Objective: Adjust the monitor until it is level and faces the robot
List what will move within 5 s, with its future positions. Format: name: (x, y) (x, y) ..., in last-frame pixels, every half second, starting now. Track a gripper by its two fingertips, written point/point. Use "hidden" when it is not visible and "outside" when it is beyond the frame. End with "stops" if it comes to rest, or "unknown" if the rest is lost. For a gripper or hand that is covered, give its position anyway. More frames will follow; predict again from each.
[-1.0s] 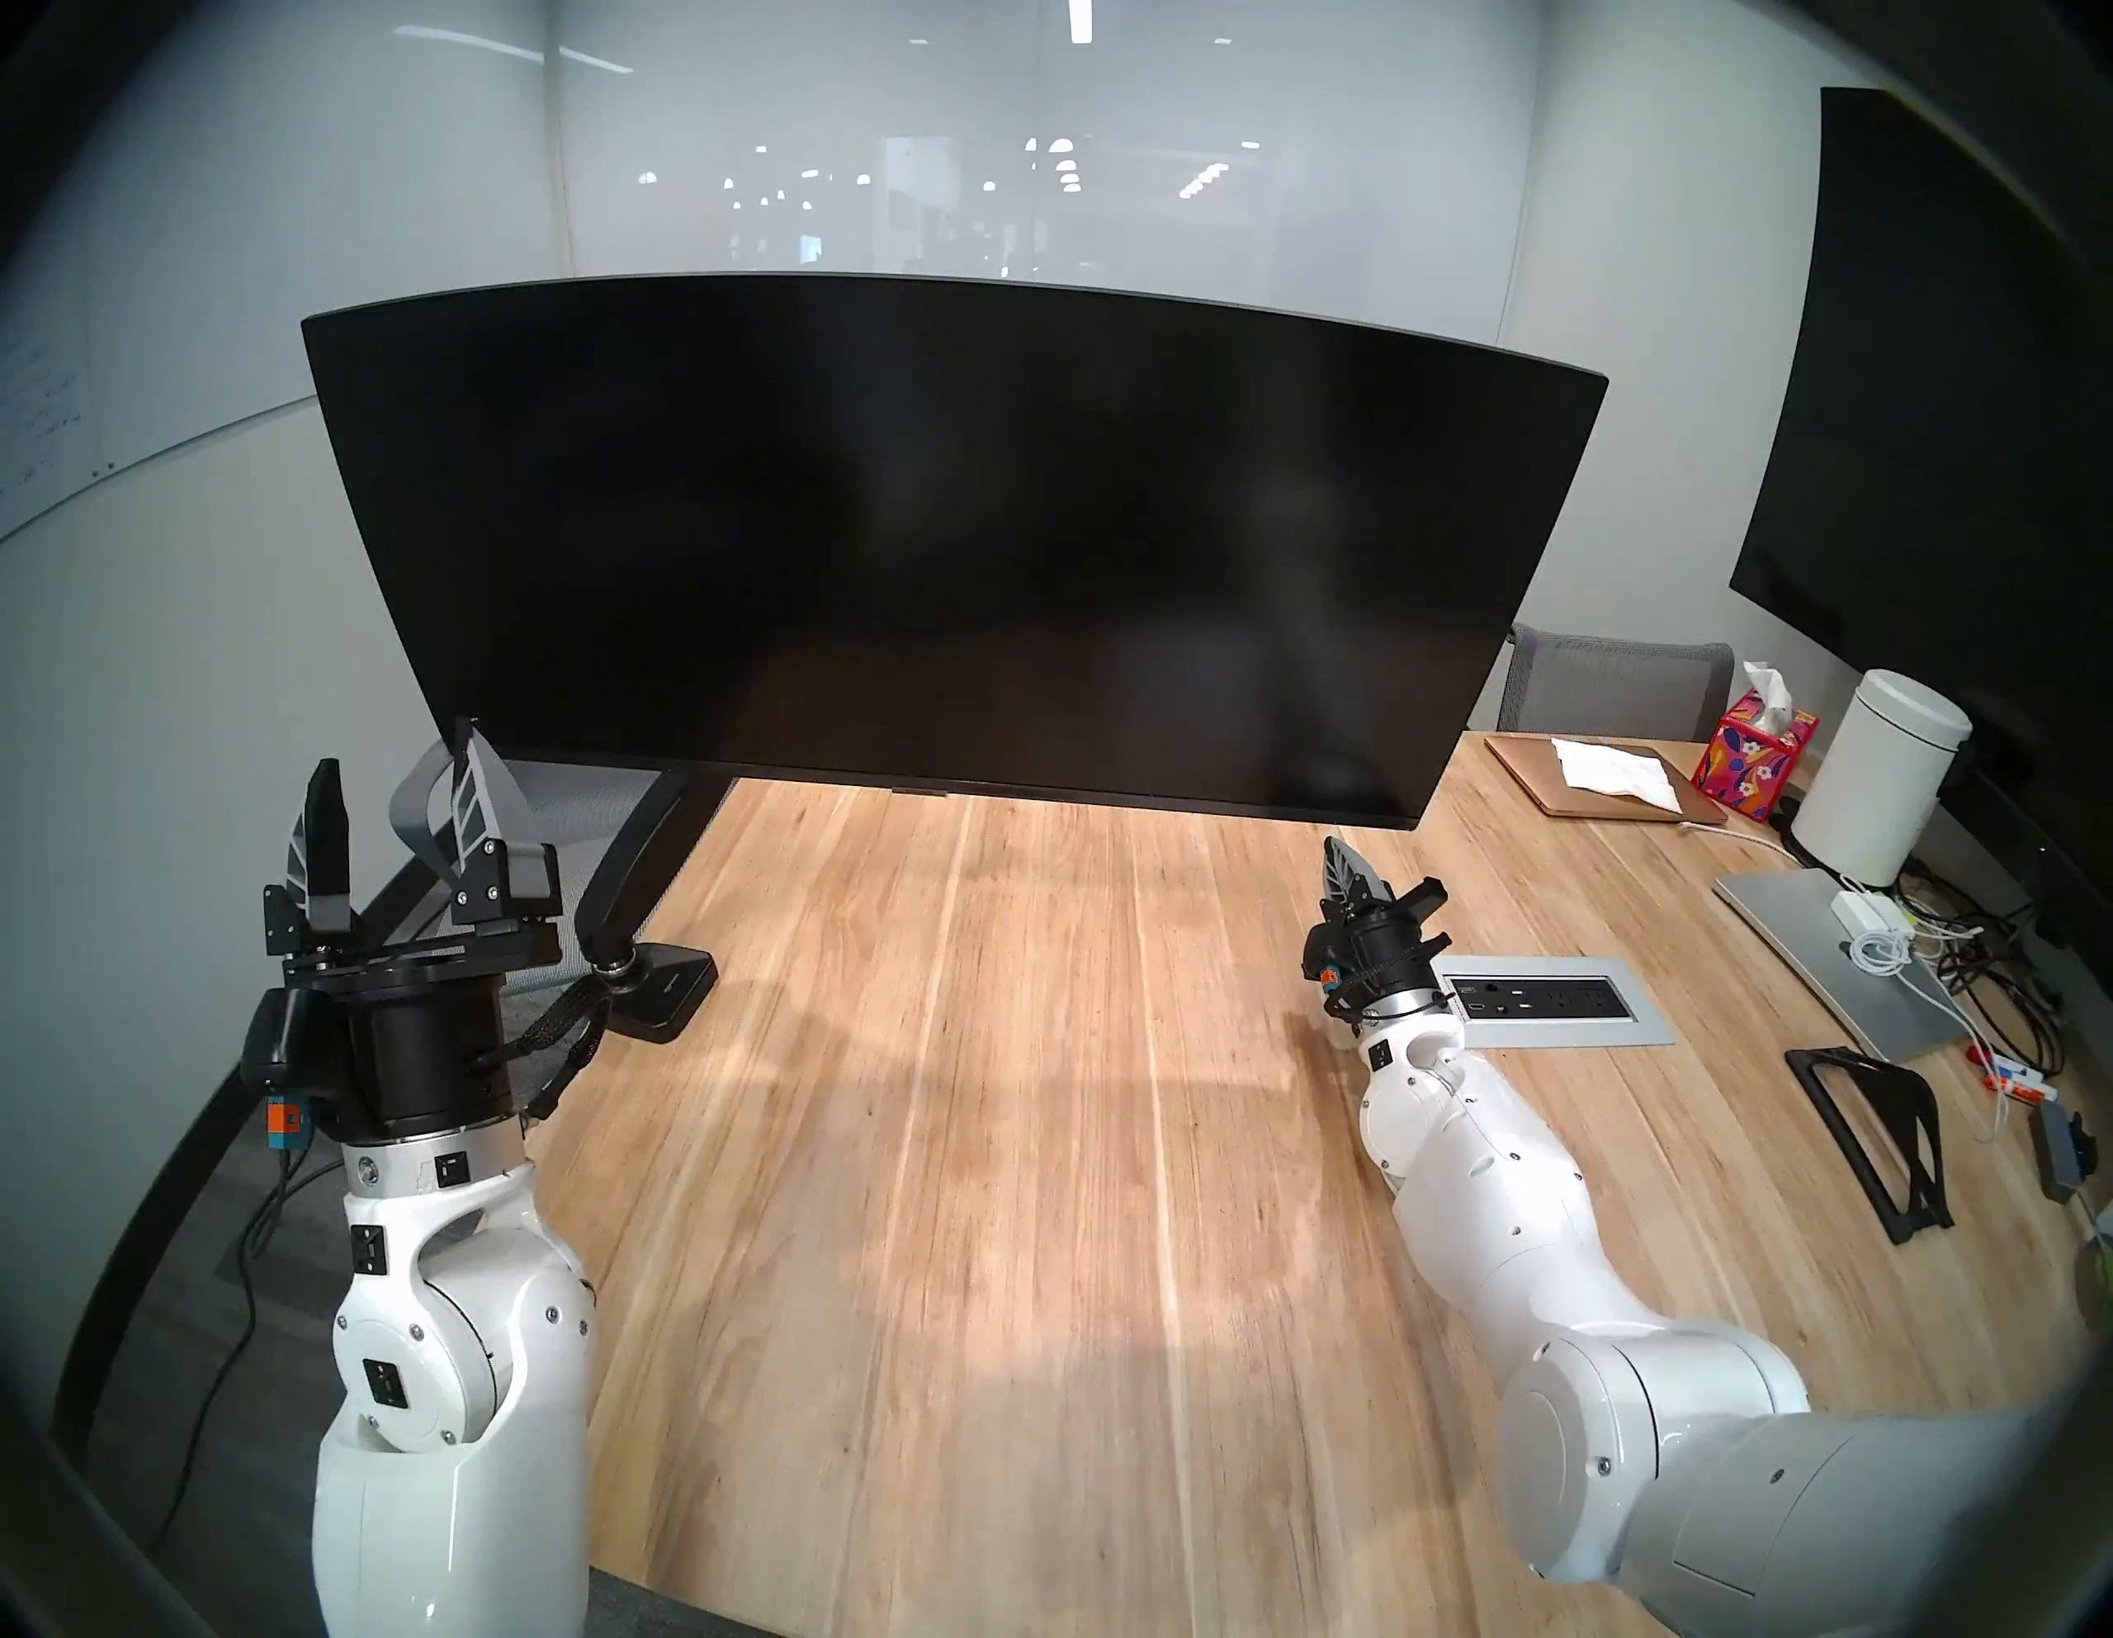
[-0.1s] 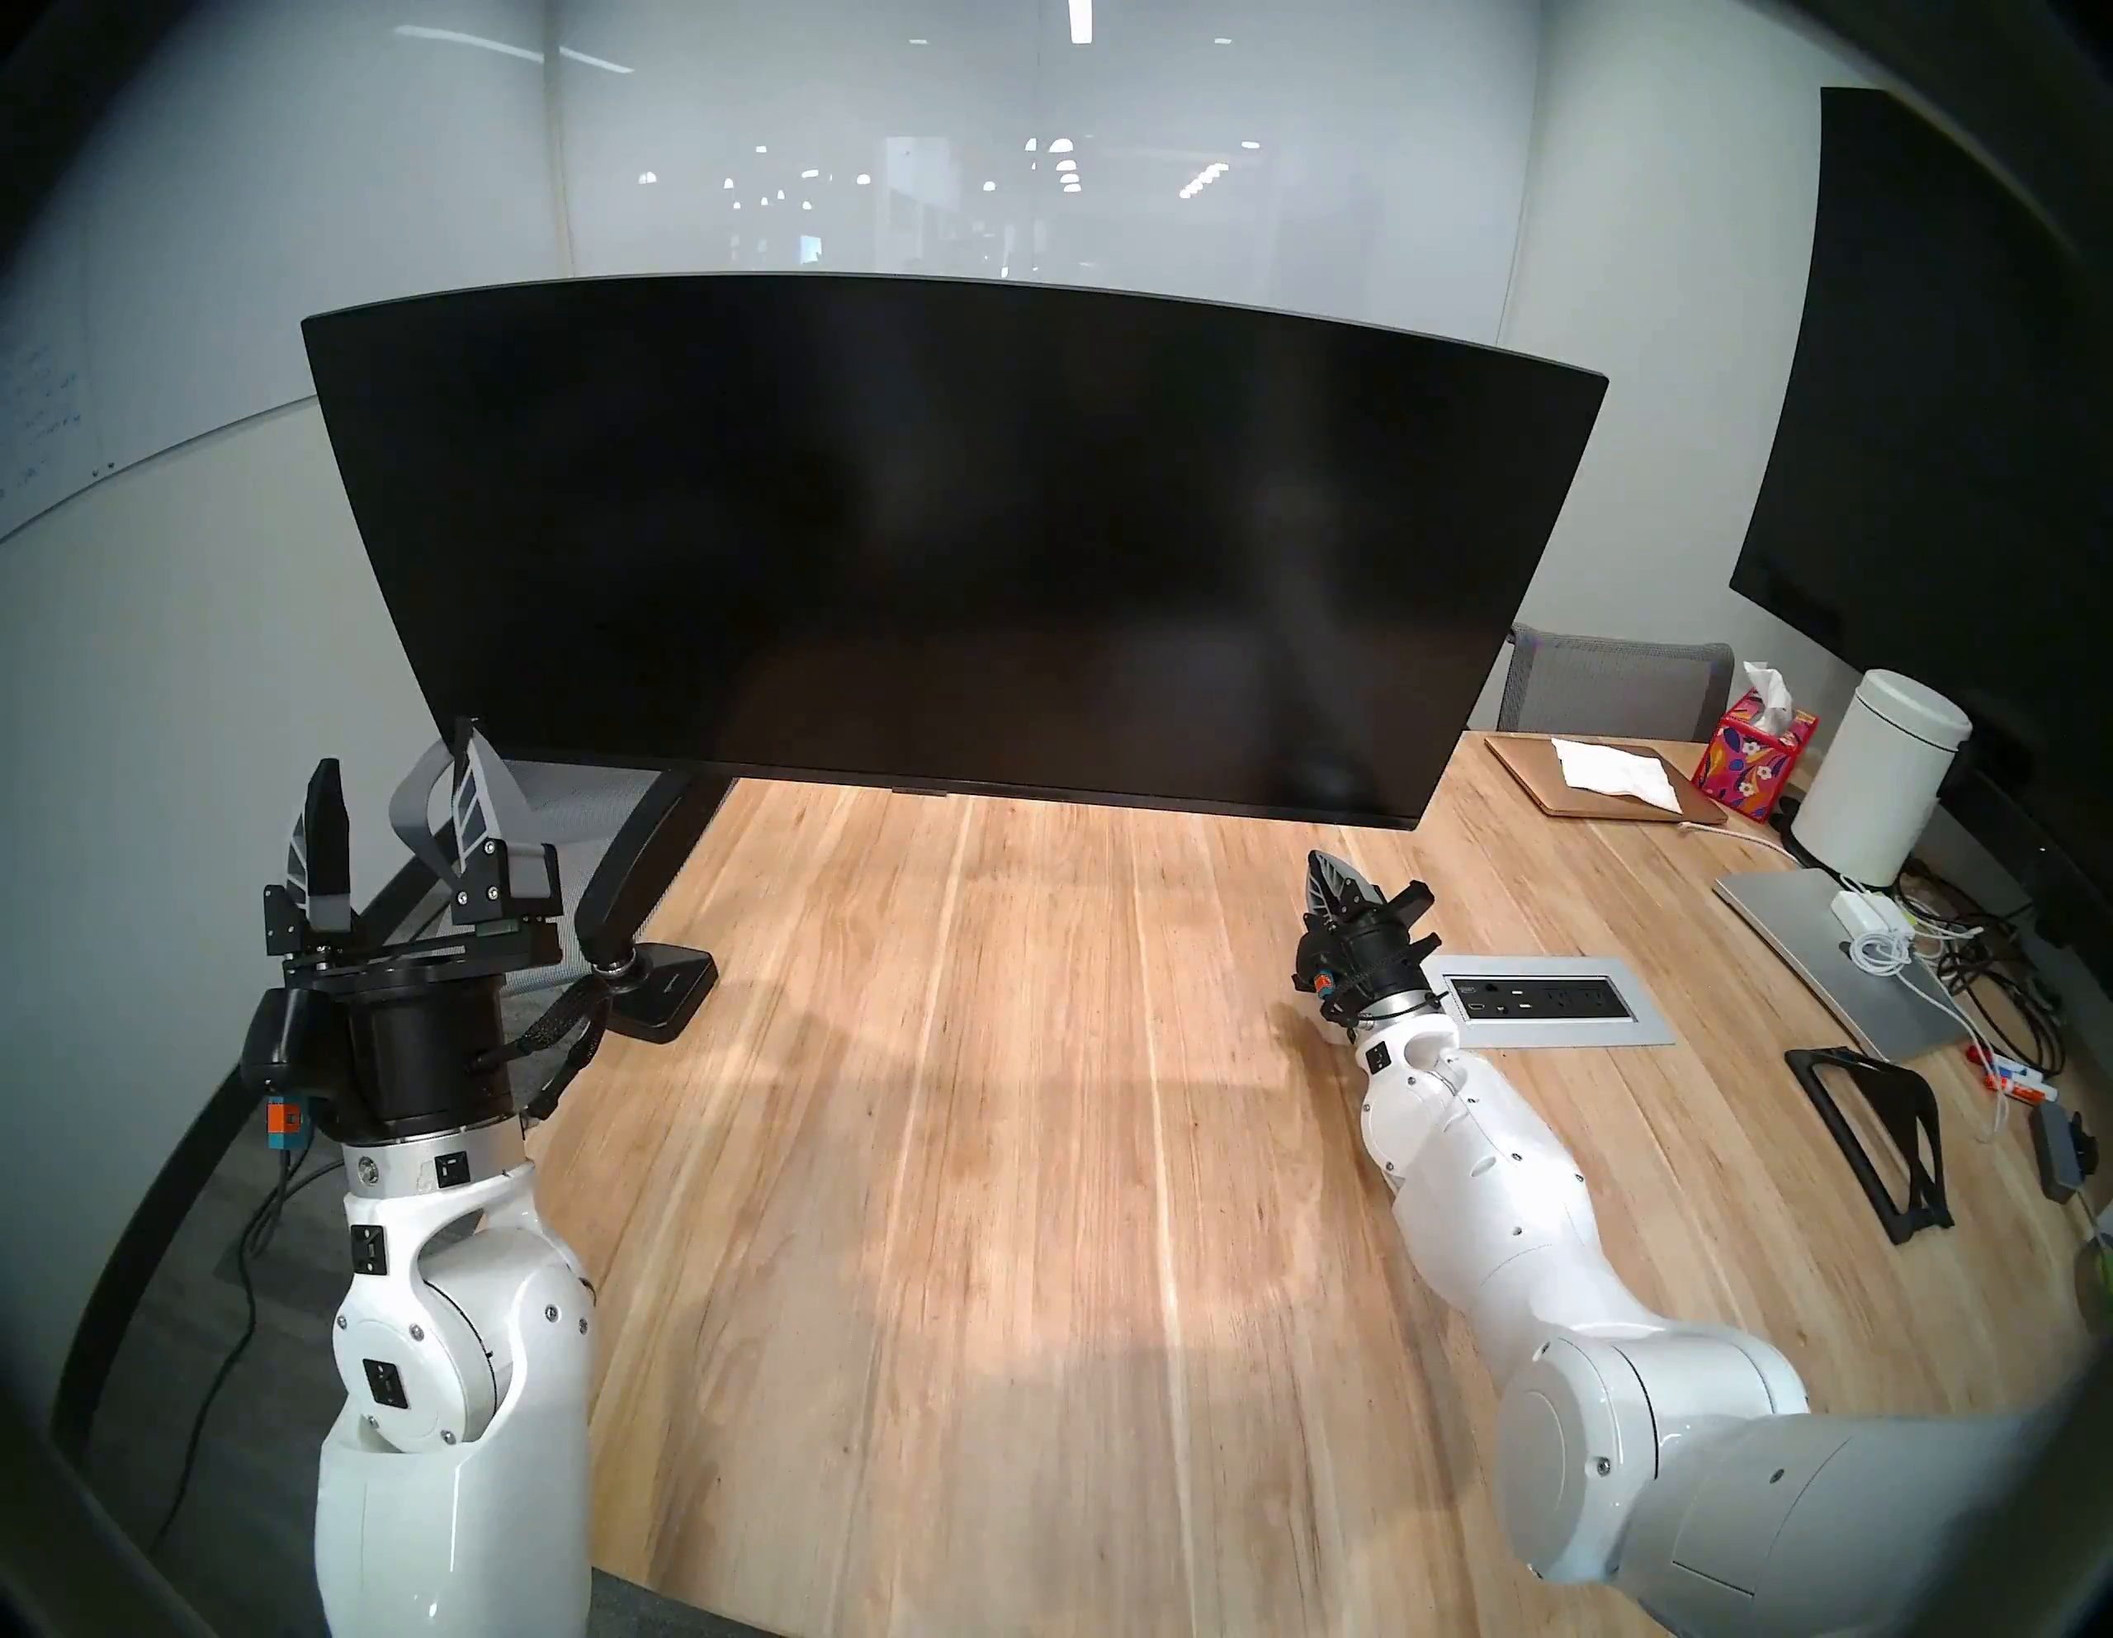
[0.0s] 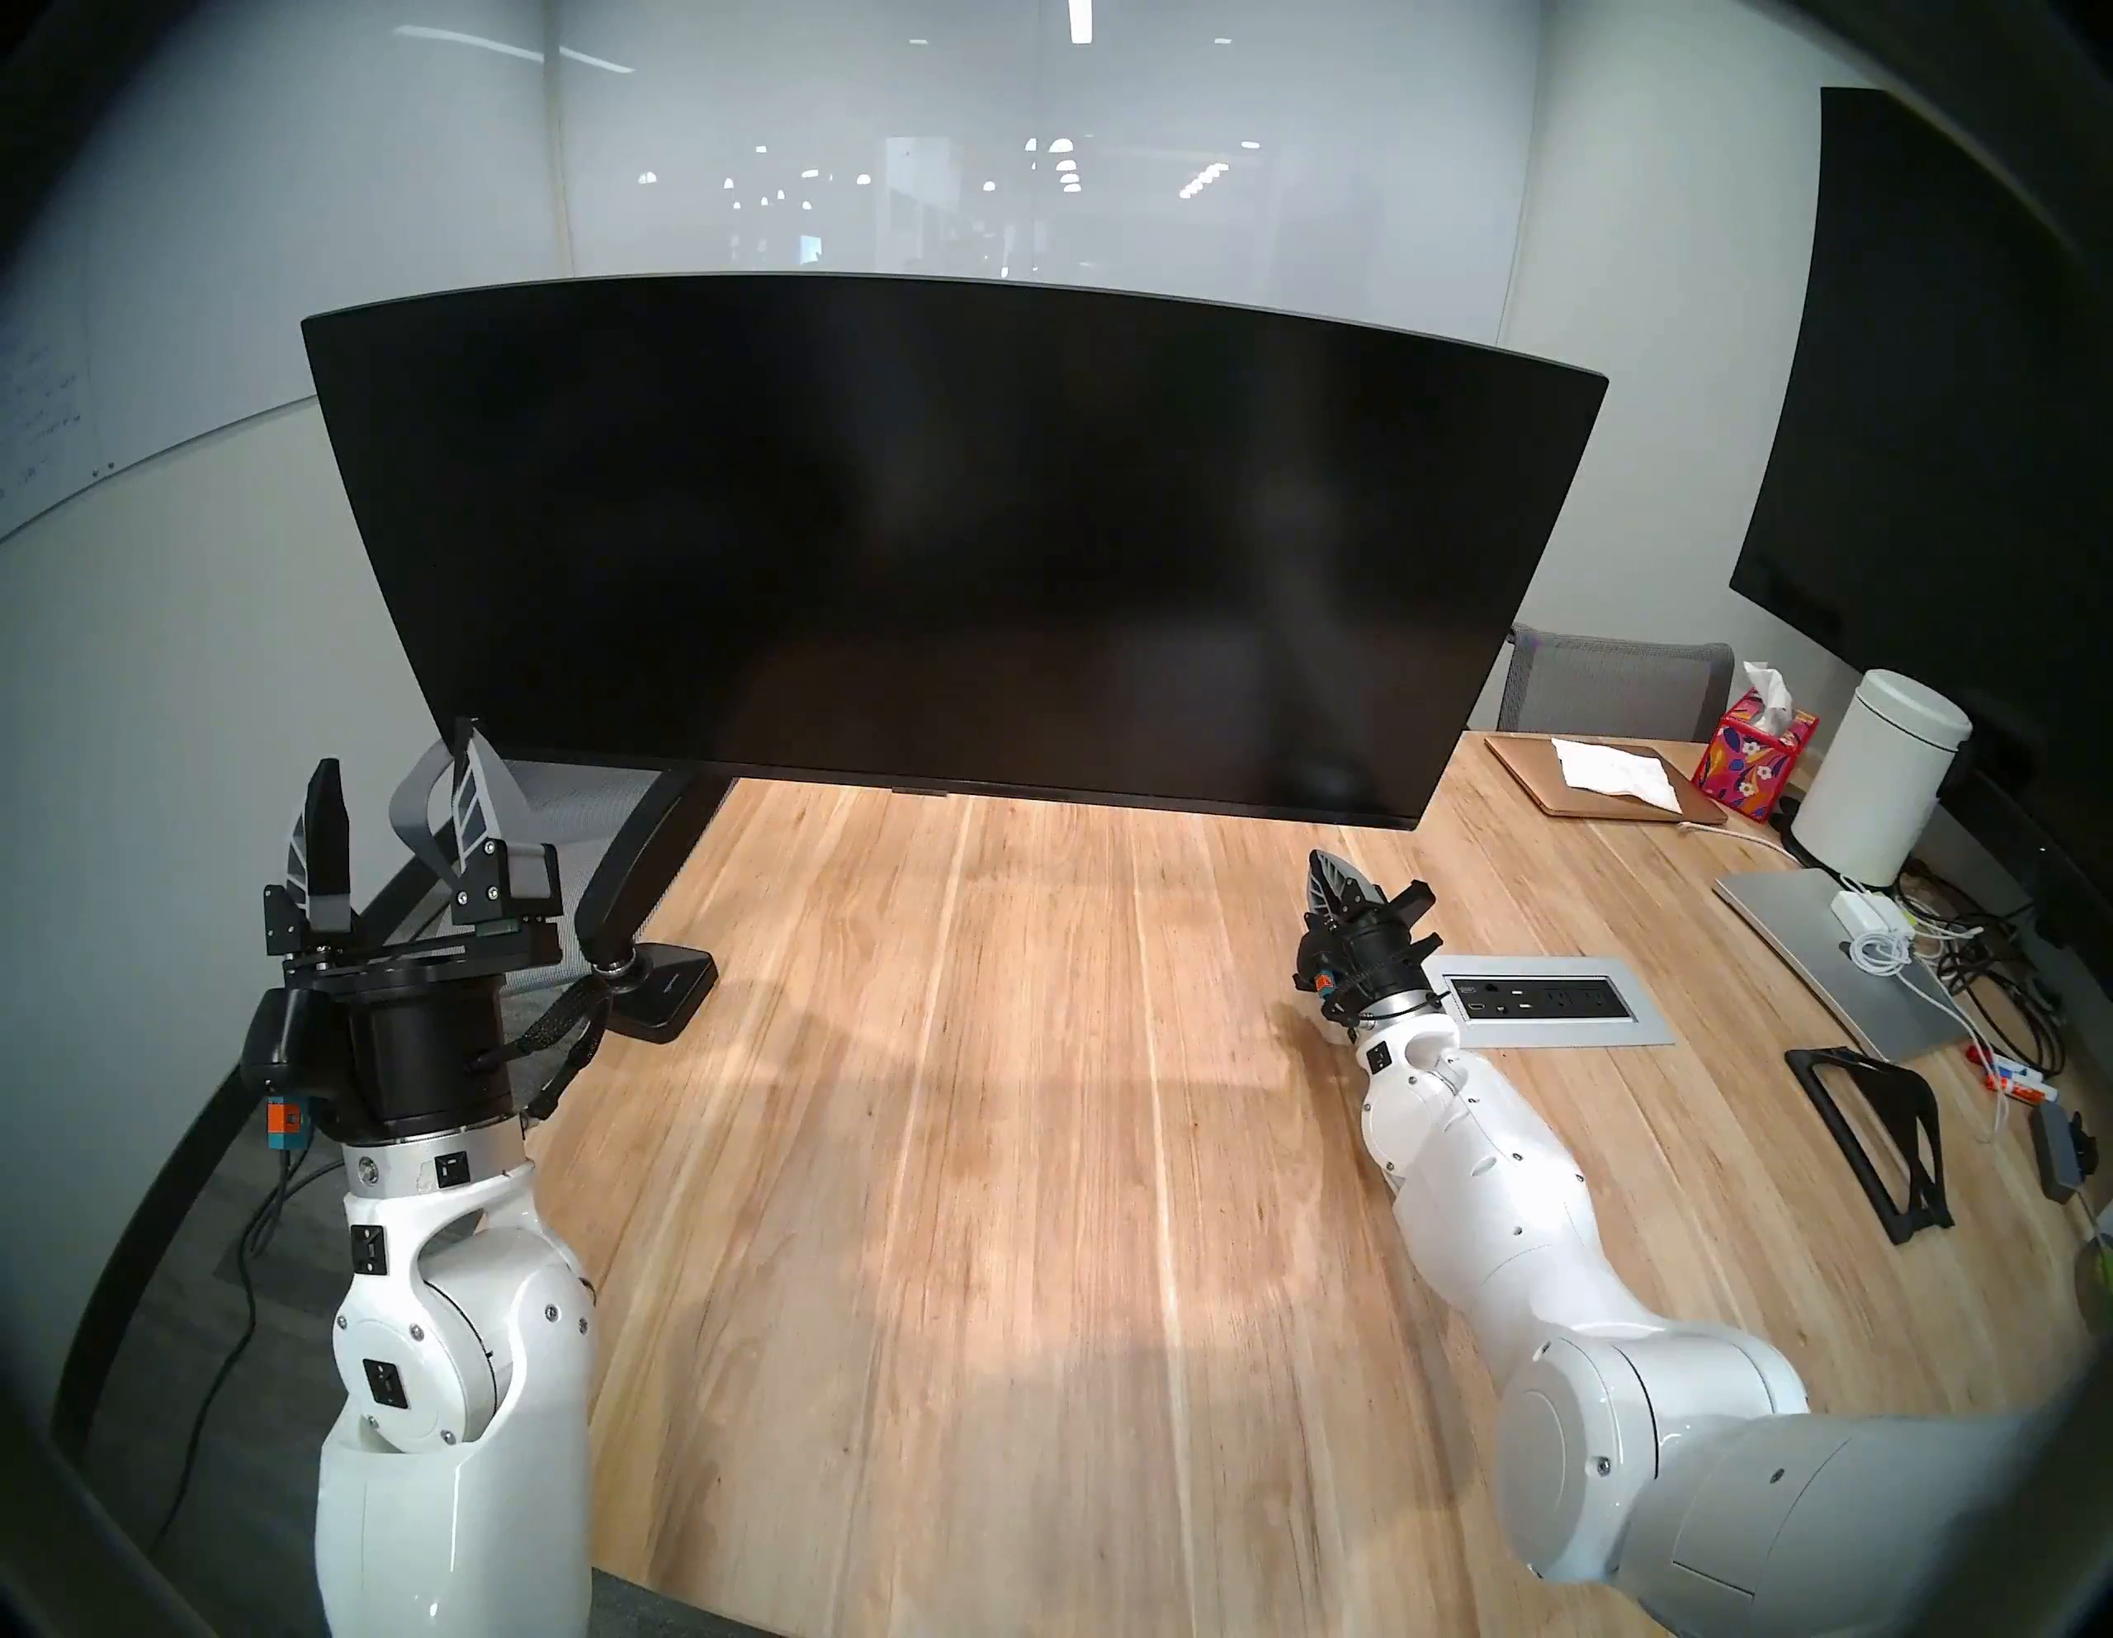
robot's right gripper: (1334, 844)/(1315, 861) (1367, 814)/(1304, 863) (1386, 831)/(1316, 877) (1376, 828)/(1373, 830) (1371, 824)/(1368, 826) (1376, 822)/(1373, 824) (1360, 823)/(1357, 825) (1337, 814)/(1335, 816) (1343, 810)/(1340, 812) stops

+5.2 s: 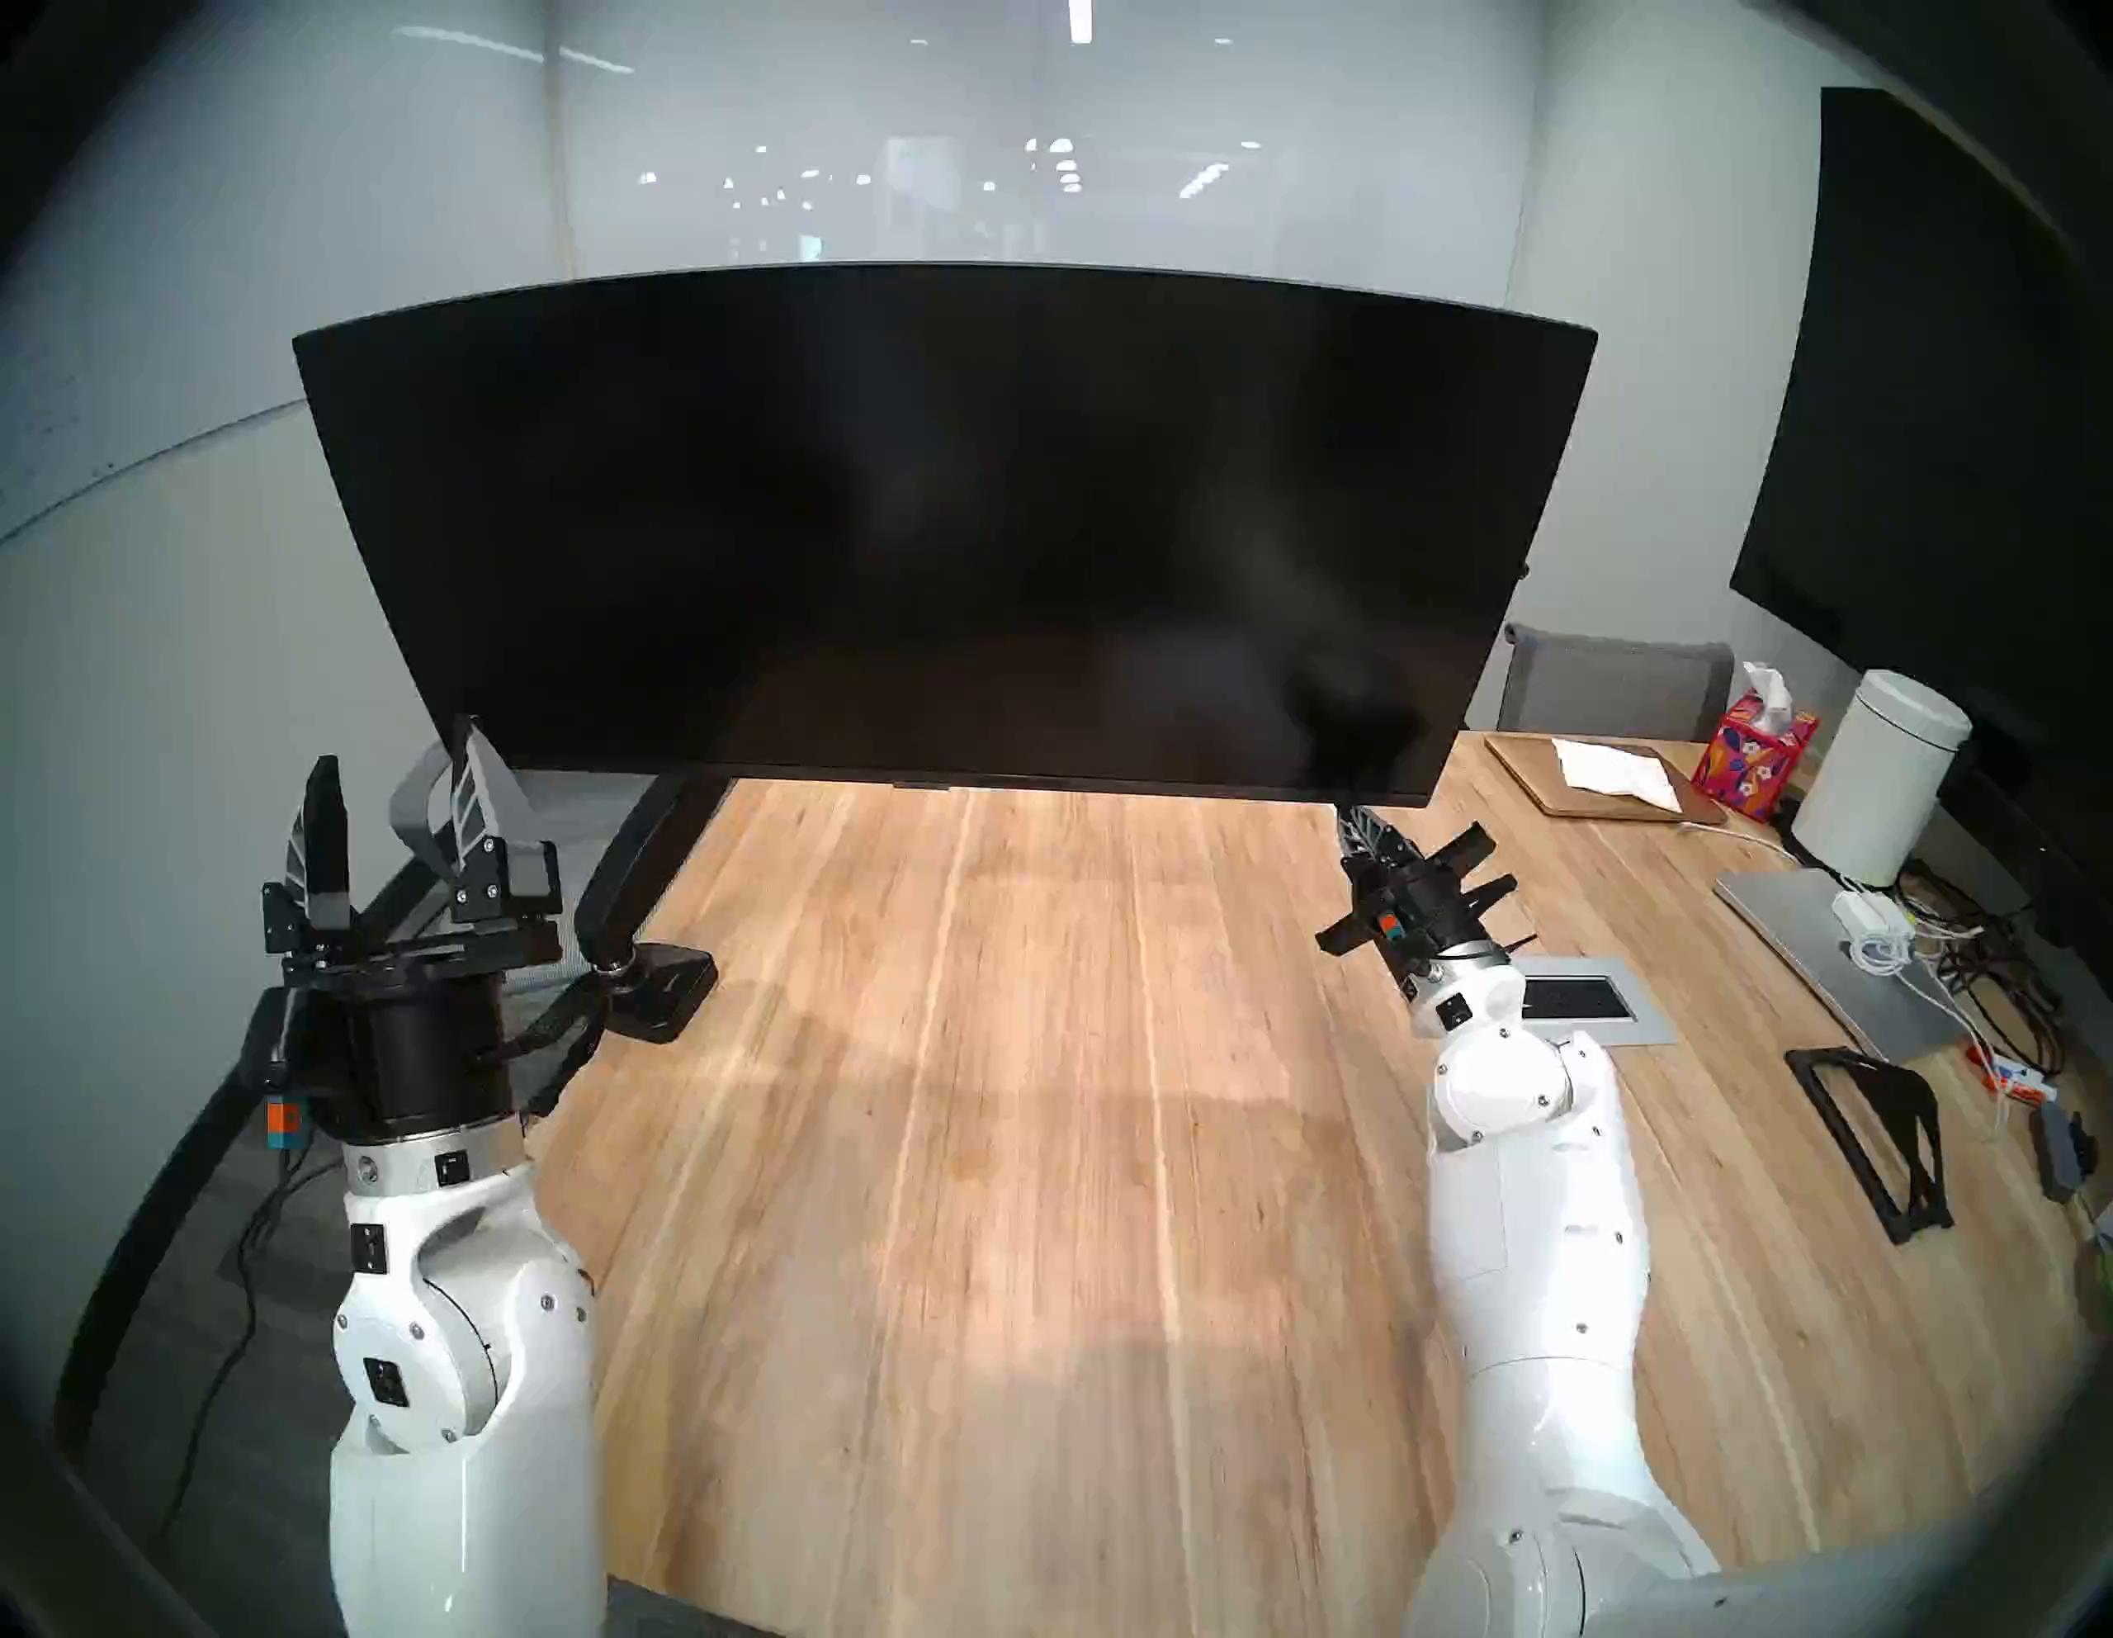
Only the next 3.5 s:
robot's right gripper: (1350, 799)/(1347, 801) (1363, 786)/(1360, 788) (1356, 800)/(1354, 802) (1352, 817)/(1350, 819) (1330, 875)/(1328, 877) (1318, 905)/(1316, 908) (1313, 919)/(1310, 922) (1390, 894)/(1334, 939)

